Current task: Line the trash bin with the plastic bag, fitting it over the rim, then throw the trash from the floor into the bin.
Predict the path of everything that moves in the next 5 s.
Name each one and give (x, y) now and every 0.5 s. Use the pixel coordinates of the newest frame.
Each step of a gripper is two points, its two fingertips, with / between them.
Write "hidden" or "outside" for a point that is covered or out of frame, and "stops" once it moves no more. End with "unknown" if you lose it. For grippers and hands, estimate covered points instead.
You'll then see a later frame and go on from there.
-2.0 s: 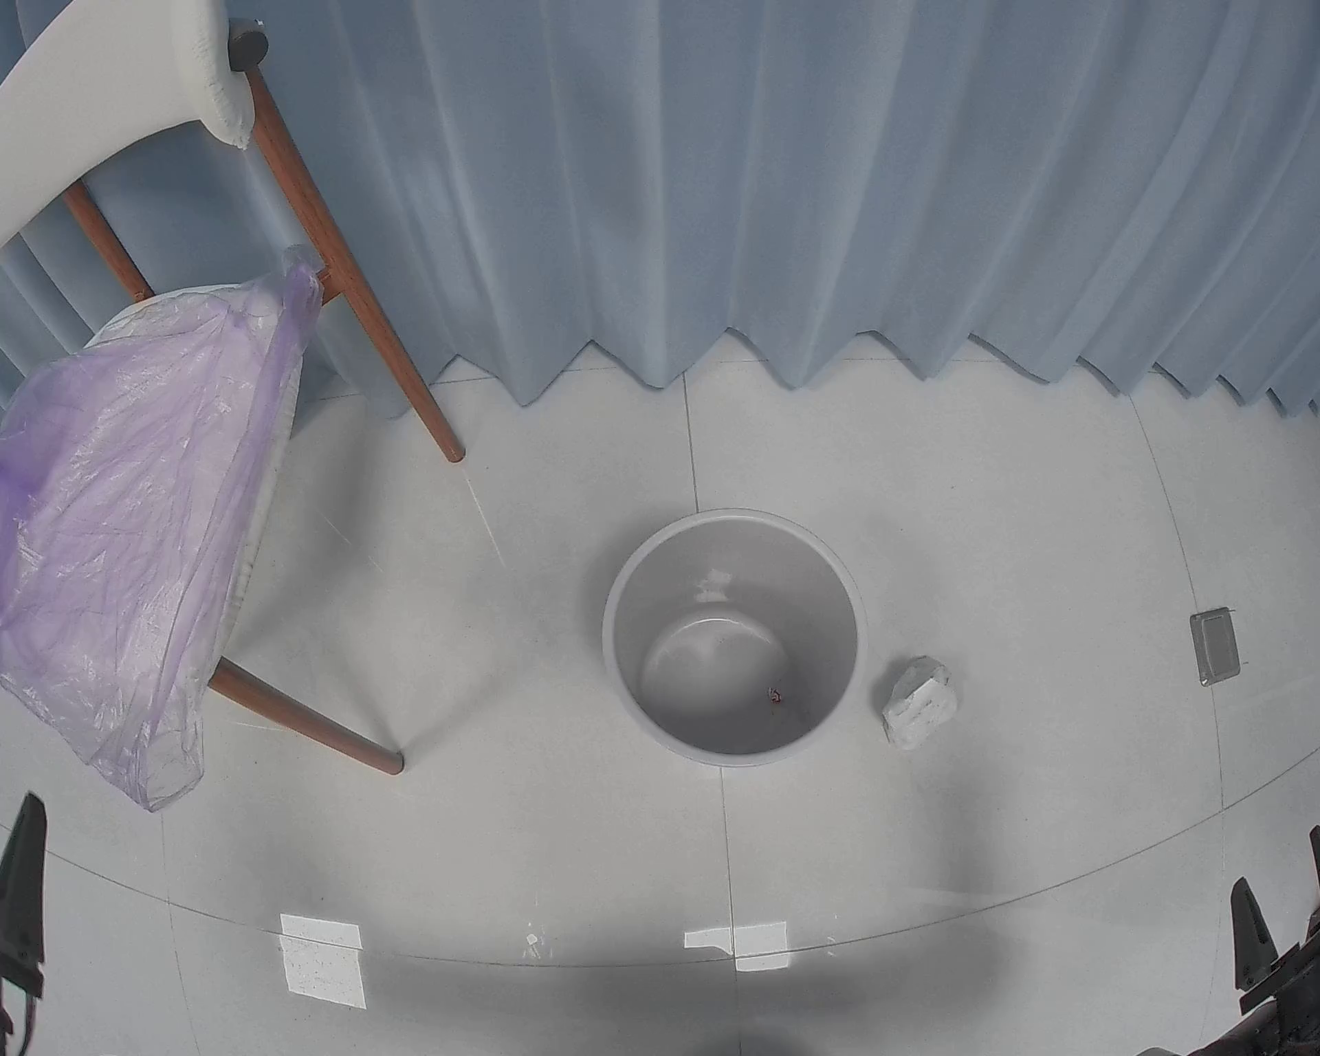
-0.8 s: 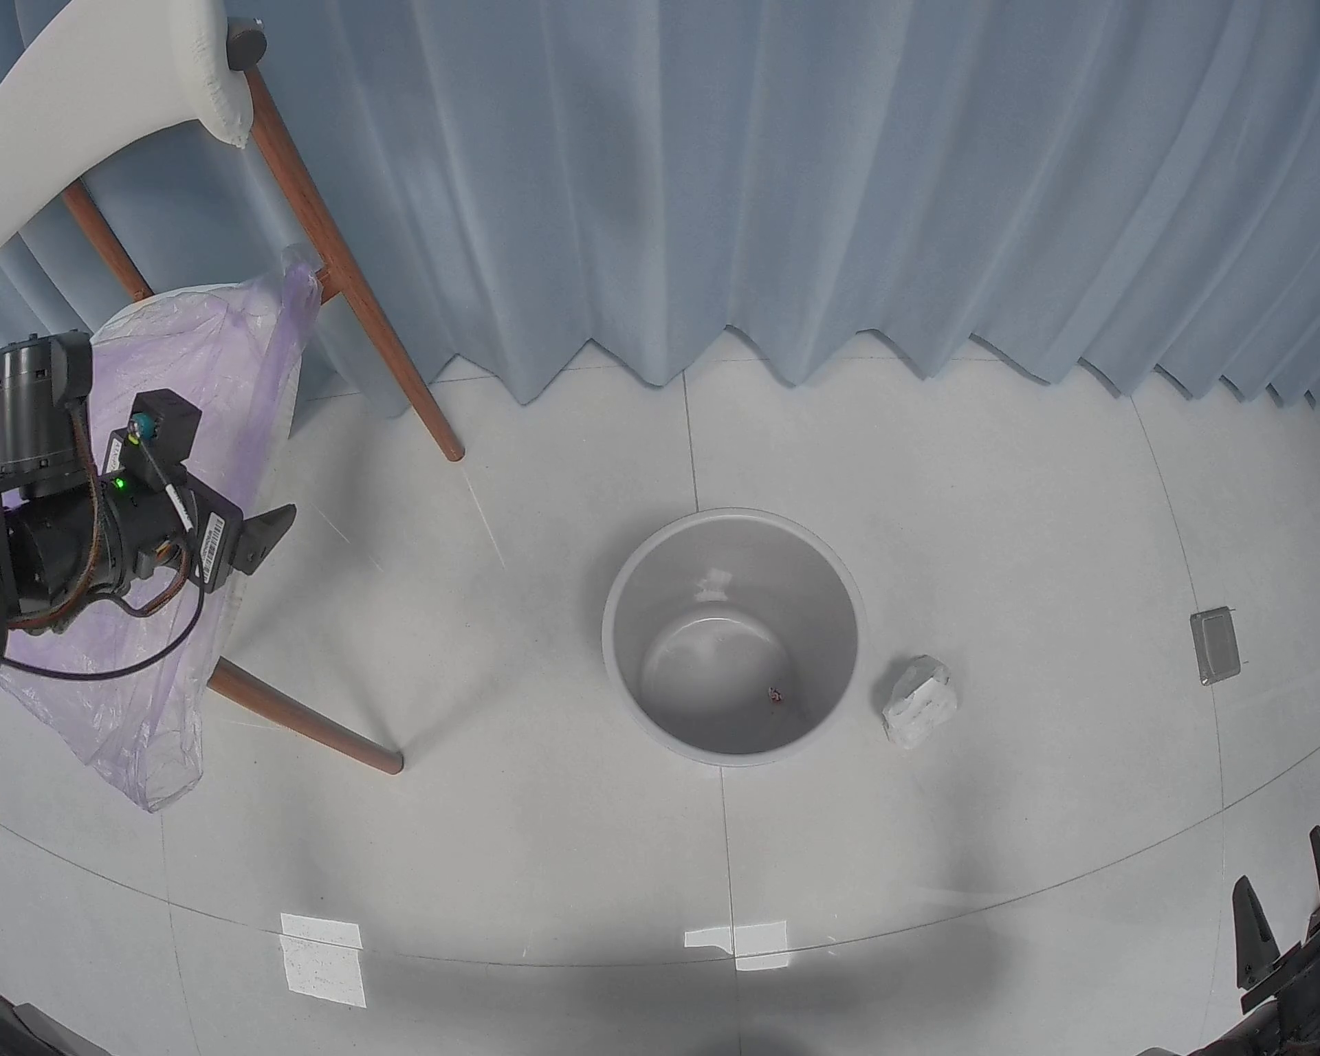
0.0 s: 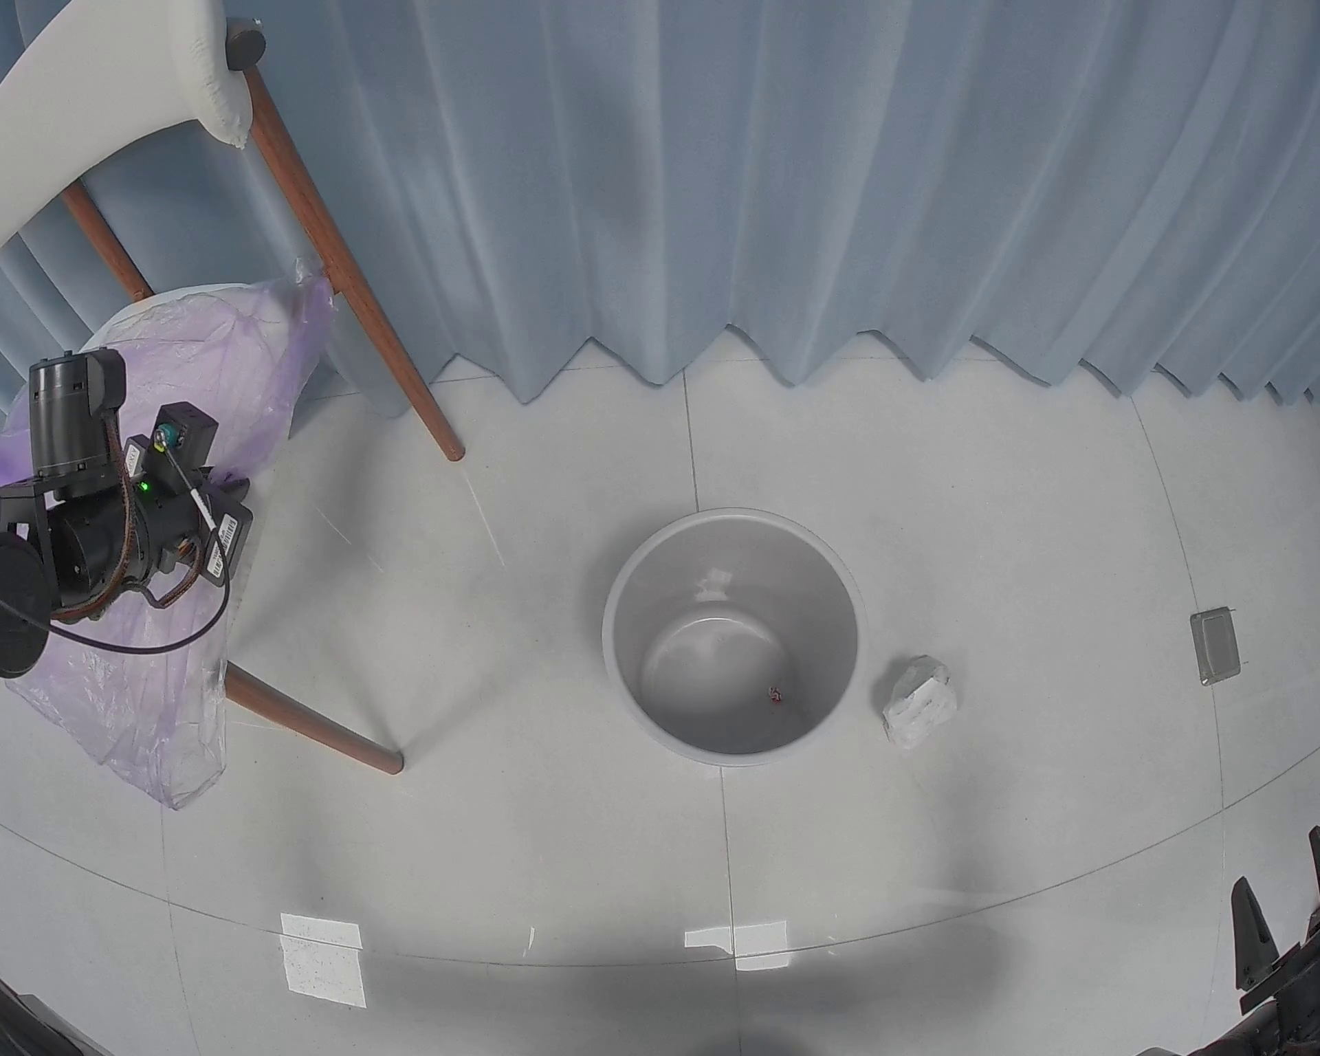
purple plastic bag: (148, 518) (148, 523) (172, 528) (285, 511) (447, 517) (607, 535) (701, 586) (705, 584) (689, 572) (684, 588) (678, 605)
robot's left gripper: (226, 484)/(237, 491) (218, 450)/(224, 453) (240, 390)/(246, 388) (367, 278)/(372, 272) (570, 267)/(578, 260) (676, 309)/(685, 304) (685, 434)/(693, 433) (679, 395)/(686, 397) (713, 398)/(721, 401) (753, 440)/(762, 443) (746, 445)/(755, 448)
robot's right gripper: (1243, 883)/(1313, 837) (1243, 883)/(1313, 837) (1243, 883)/(1313, 837) (1243, 883)/(1313, 837) (1244, 881)/(1314, 837) (1244, 881)/(1314, 837) (1244, 881)/(1314, 837) (1245, 881)/(1314, 837) (1238, 889)/(1309, 838) (1276, 776)/outside (1138, 626)/(1194, 631)

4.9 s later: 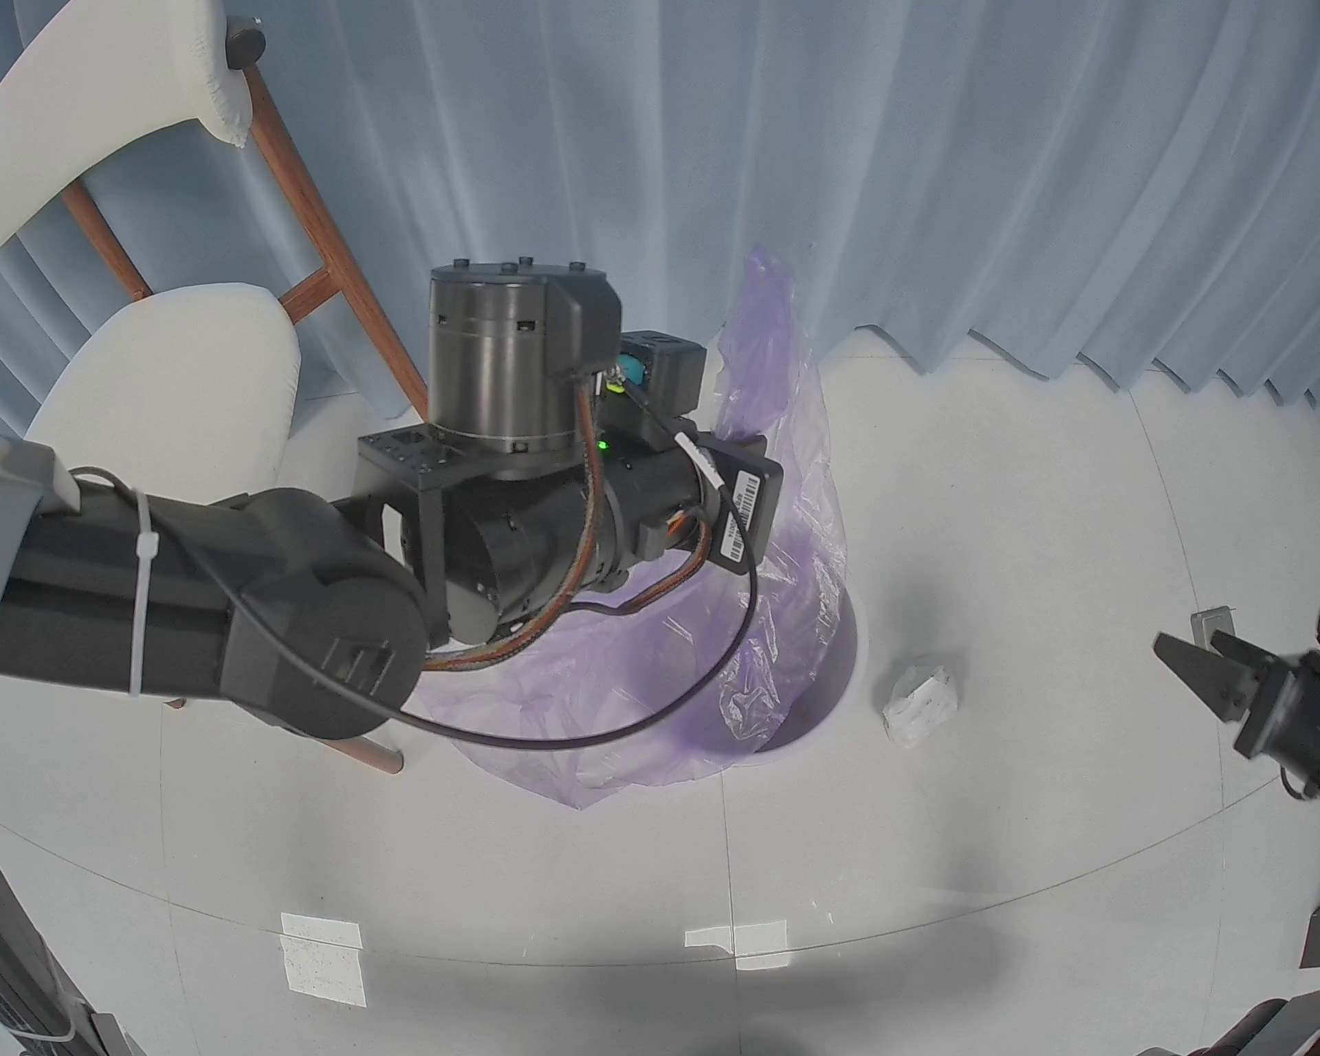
purple plastic bag: (679, 602) (680, 628) (706, 662) (729, 703) (732, 746) (716, 782) (723, 740) (729, 699) (731, 676) stops
robot's left gripper: (747, 446)/(756, 450) (772, 468)/(781, 472) (792, 482)/(801, 486) (828, 530)/(837, 535) (849, 568)/(859, 573) (830, 599)/(840, 604) (840, 506)/(849, 509) (824, 483)/(833, 486) (813, 463)/(822, 465) (811, 446)/(820, 448) (784, 506)/(793, 508)
robot's right gripper: (1161, 645)/(1214, 646) (987, 498)/(1053, 519) (927, 532)/(992, 548) (918, 521)/(973, 534) (838, 546)/(842, 546) (787, 666)/(791, 664) (856, 674)/(860, 673) (825, 798)/(829, 795) (648, 950)/(653, 946) (638, 815)/(644, 814) (747, 747)/(752, 747)

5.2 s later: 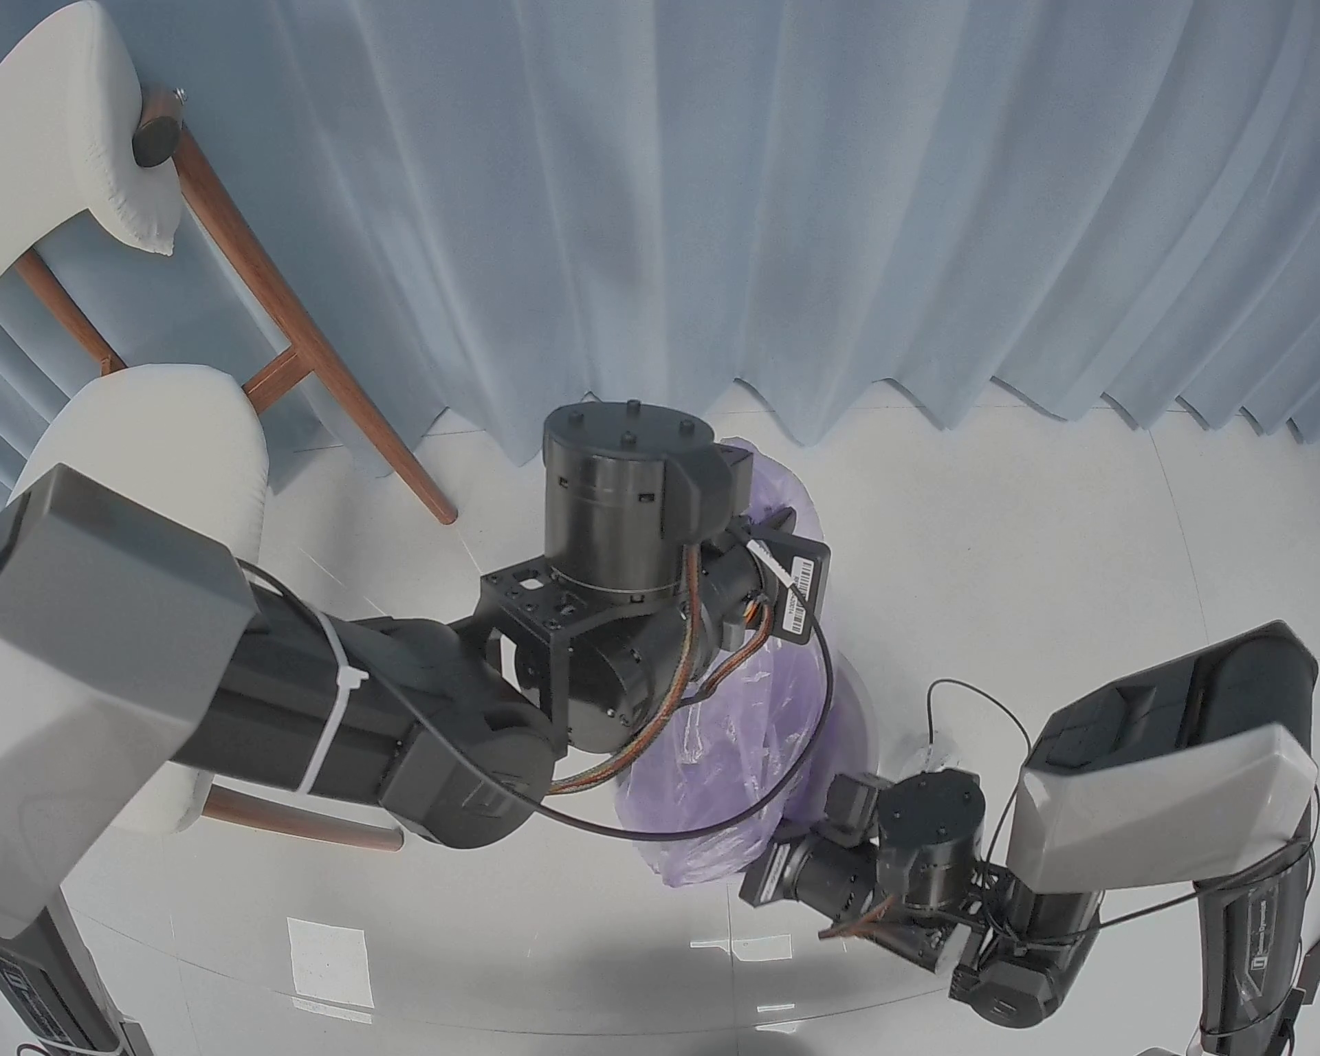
purple plastic bag: (728, 679) (736, 705) (751, 738) (766, 742) (768, 742) (769, 742) (781, 742) (790, 752) stops
robot's left gripper: (777, 520)/(785, 522) (759, 594)/(767, 598) (775, 715)/(781, 723) (800, 783)/(804, 791) (784, 790)/(789, 799) (782, 785)/(787, 794) (783, 781)/(788, 790) (792, 754)/(798, 762) (789, 781)/(794, 790) (799, 783)/(805, 792) (788, 801)/(793, 810)
robot's right gripper: (728, 813)/(733, 812) (830, 872)/(835, 871) (971, 650)/(974, 652) (942, 576)/(969, 590) (915, 632)/(1004, 655) (832, 696)/(939, 692) (834, 691)/(943, 690) (859, 751)/(969, 741) (897, 737)/(1006, 730) (885, 775)/(995, 764) (885, 729)/(922, 733)

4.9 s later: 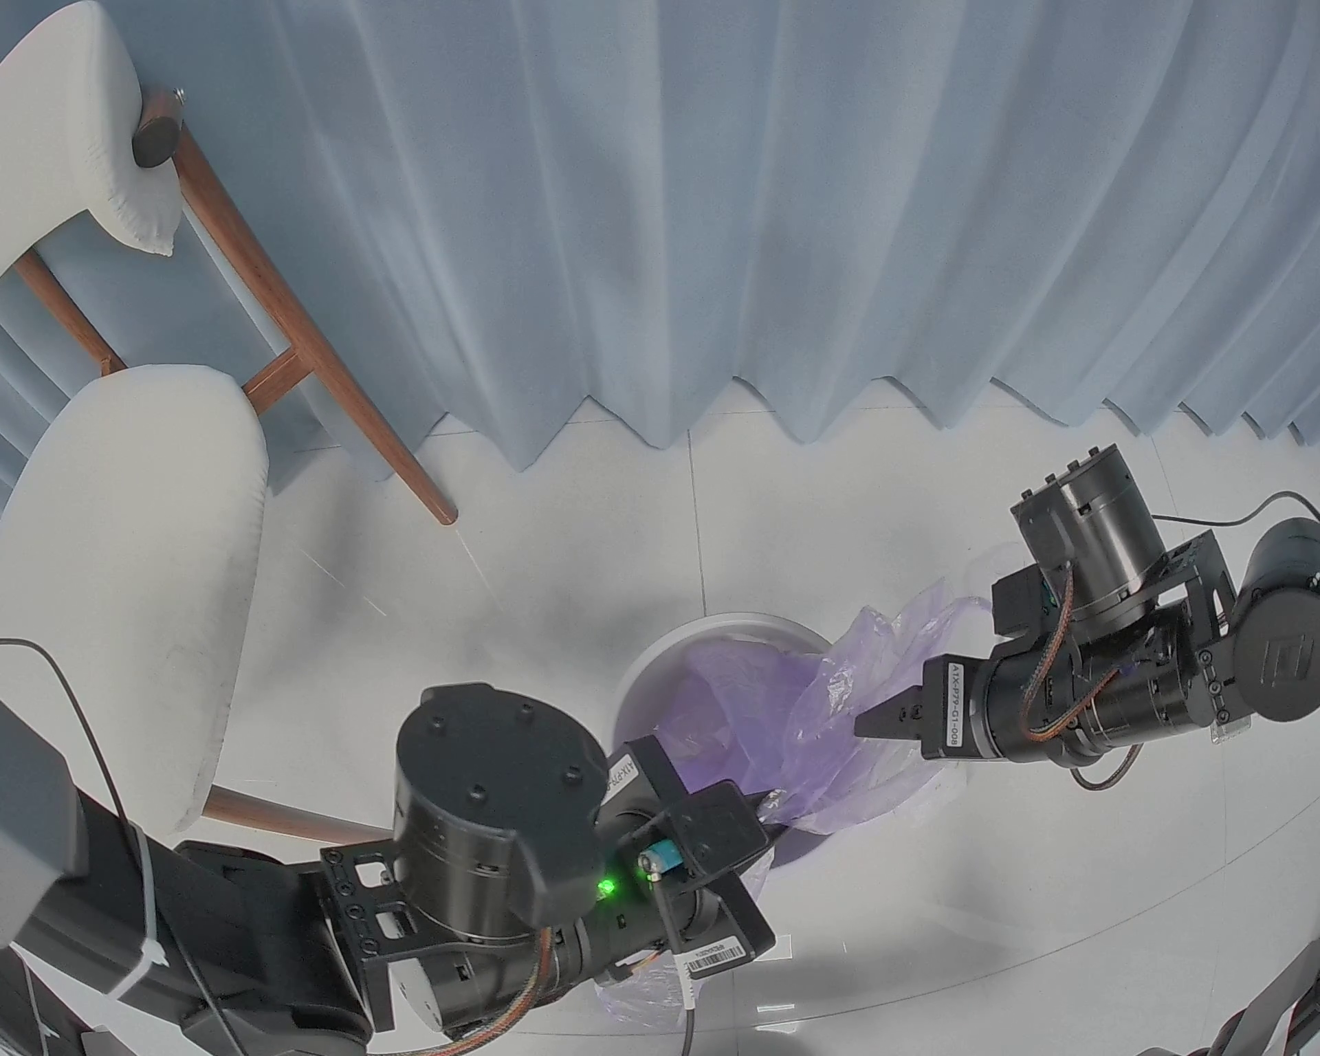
purple plastic bag: (794, 753) (790, 730) (792, 726) (780, 759) (780, 759) (780, 759) (783, 758) (789, 754) (785, 752) (779, 749) (759, 709)
robot's left gripper: (790, 800)/(795, 809) (783, 786)/(789, 795) (707, 723)/(838, 858) (601, 830)/(731, 954) (574, 818)/(693, 914) (617, 836)/(723, 943) (671, 828)/(745, 897) (693, 762)/(699, 764) (679, 647)/(684, 646) (696, 650)/(702, 648) (662, 607)/(666, 605)
robot's right gripper: (866, 732)/(949, 736) (875, 660)/(882, 662) (886, 632)/(892, 633) (906, 654)/(911, 654) (911, 660)/(916, 660) (906, 662)/(911, 662) (901, 651)/(906, 651) (921, 678)/(926, 677) (986, 716)/(990, 715) (944, 693)/(948, 692) (895, 616)/(899, 616)

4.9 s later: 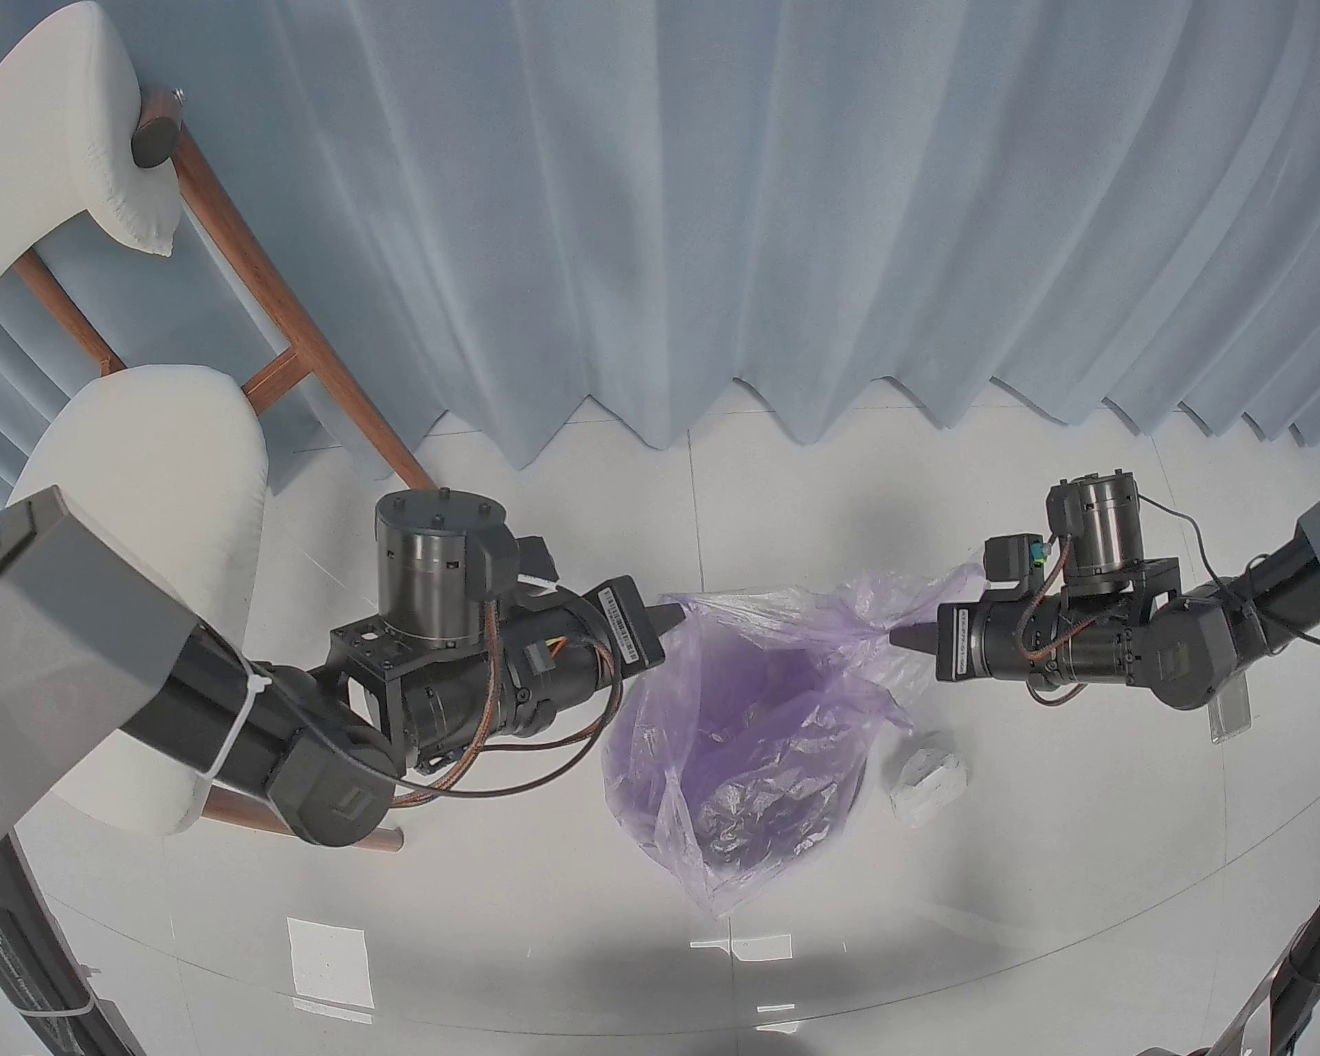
purple plastic bag: (759, 718) (759, 672) (758, 665) (754, 675) (760, 687) (771, 705) (780, 720) (780, 720) (780, 720) (755, 770) (738, 799)
robot's left gripper: (673, 618)/(678, 616) (651, 590)/(656, 587) (651, 586)/(655, 583) (648, 580)/(652, 577) (630, 592)/(634, 588) (606, 580)/(610, 577) (603, 574)/(607, 571) (602, 573)/(606, 570) (602, 575)/(606, 571) (582, 638)/(587, 637) (534, 712)/(539, 712)
robot's right gripper: (897, 639)/(901, 639) (884, 549)/(889, 549) (859, 568)/(923, 619) (806, 621)/(881, 683) (909, 552)/(968, 616) (983, 670)/(1036, 703) (1013, 711)/(1067, 734) (943, 768)/(1007, 798) (853, 741)/(934, 775) (841, 855)/(847, 855) (812, 935)/(818, 935)

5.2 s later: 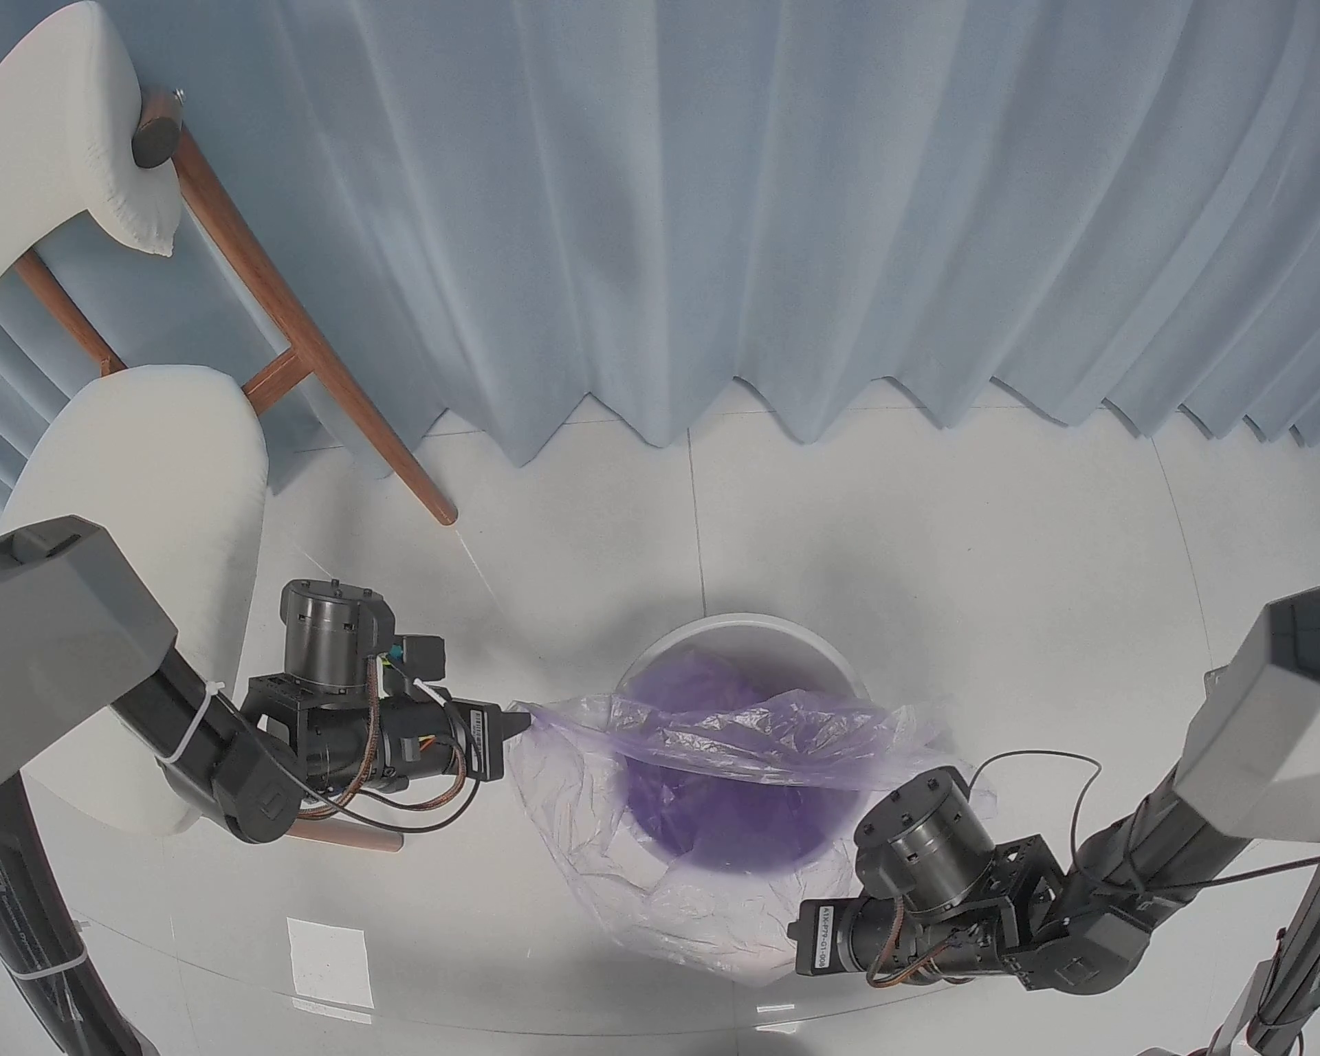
purple plastic bag: (734, 804) (723, 797) (718, 787) (725, 776) (741, 779) (738, 780) (737, 758) (738, 732) (739, 728) stops
robot's left gripper: (522, 722)/(527, 722) (501, 743)/(505, 744) (519, 706)/(523, 707) (546, 684)/(550, 685) (570, 677)/(574, 678) (565, 665)/(570, 666) (554, 657)/(558, 658) (554, 620)/(558, 620) (585, 601)/(590, 600) (575, 643)/(579, 641) (581, 645)/(585, 642)
robot's right gripper: (797, 931)/(803, 931) (823, 948)/(829, 948) (853, 914)/(858, 914) (851, 887)/(856, 888) (827, 898)/(923, 900) (816, 837)/(913, 837) (761, 694)/(855, 706) (799, 582)/(883, 607) (820, 549)/(897, 578) (836, 581)/(909, 608) (887, 536)/(931, 602)

